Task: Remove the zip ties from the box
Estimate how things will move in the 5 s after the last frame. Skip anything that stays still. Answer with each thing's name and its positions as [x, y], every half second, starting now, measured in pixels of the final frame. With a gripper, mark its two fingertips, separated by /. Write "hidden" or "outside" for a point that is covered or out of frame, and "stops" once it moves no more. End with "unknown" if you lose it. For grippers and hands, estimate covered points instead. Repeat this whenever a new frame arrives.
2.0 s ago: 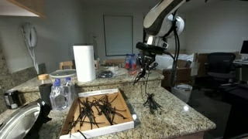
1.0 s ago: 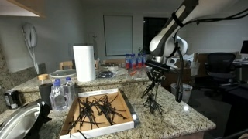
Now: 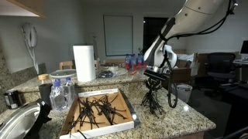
gripper: [150, 94]/[149, 94] [149, 97]/[148, 97] [149, 99]/[145, 98] [150, 99]/[142, 97] [150, 98]/[138, 95] [150, 95]/[138, 91] [149, 86]/[136, 84] [134, 80]/[120, 78] [118, 80]/[105, 80] [109, 87]/[96, 89] [108, 96]/[94, 98]

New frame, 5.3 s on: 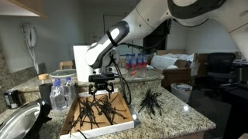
bundle of black zip ties: [107, 109] [107, 109] [107, 109] [107, 109] [107, 109] [106, 110] [105, 110] [104, 111] [102, 111] [99, 109] [99, 103]
gripper: [109, 98]/[96, 100] [109, 103]/[95, 104] [112, 104]/[99, 105] [113, 103]/[99, 105] [111, 103]/[98, 105] [110, 105]/[97, 107] [106, 105]/[99, 106] [103, 106]/[102, 106] [103, 106]/[102, 106] [97, 101]/[96, 101] [98, 94]/[97, 94]

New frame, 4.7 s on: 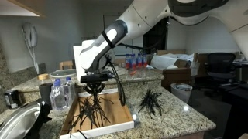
bundle of black zip ties: [97, 107] [100, 100] [104, 95] [111, 96] [118, 96] [128, 97] [136, 94] [145, 93] [149, 97] [152, 102] [153, 103]
gripper: [96, 98]/[95, 98] [100, 91]/[99, 91] [104, 85]/[103, 85] [112, 85]/[111, 85] [121, 89]/[120, 89] [132, 91]/[132, 91] [140, 87]/[139, 87] [147, 86]/[146, 86] [150, 90]/[149, 90] [151, 95]/[151, 95] [155, 95]/[148, 93]

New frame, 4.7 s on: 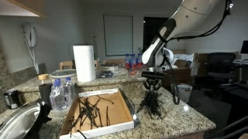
gripper: [153, 95]/[150, 95] [155, 93]/[146, 91] [148, 84]/[136, 81] [126, 77]/[112, 76] [109, 82]/[95, 83] [98, 93]/[84, 95] [96, 102]/[81, 105] [94, 106]/[79, 109] [94, 108]/[80, 111] [92, 108]/[78, 110] [90, 108]/[78, 110]

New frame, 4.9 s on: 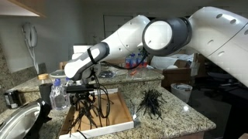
gripper: [90, 108]/[78, 110] [89, 109]/[79, 110] [84, 110]/[82, 110] [84, 110]/[82, 110] [87, 110]/[81, 111] [92, 109]/[79, 112] [89, 108]/[74, 110] [96, 103]/[82, 106] [95, 108]/[81, 110] [92, 108]/[78, 109] [92, 109]/[78, 110]

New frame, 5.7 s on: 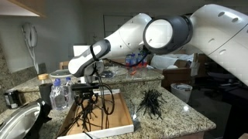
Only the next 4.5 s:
bundle of black zip ties: [85, 115] [87, 114] [88, 113] [89, 110] [92, 105] [96, 99] [100, 88] [109, 85] [118, 81] [124, 79]
gripper: [92, 109]/[84, 111] [90, 110]/[89, 110] [90, 110]/[89, 110] [89, 104]/[88, 104] [90, 98]/[88, 98] [93, 91]/[92, 91] [97, 80]/[96, 80] [106, 73]/[105, 73] [117, 71]/[116, 71] [127, 74]/[126, 74]

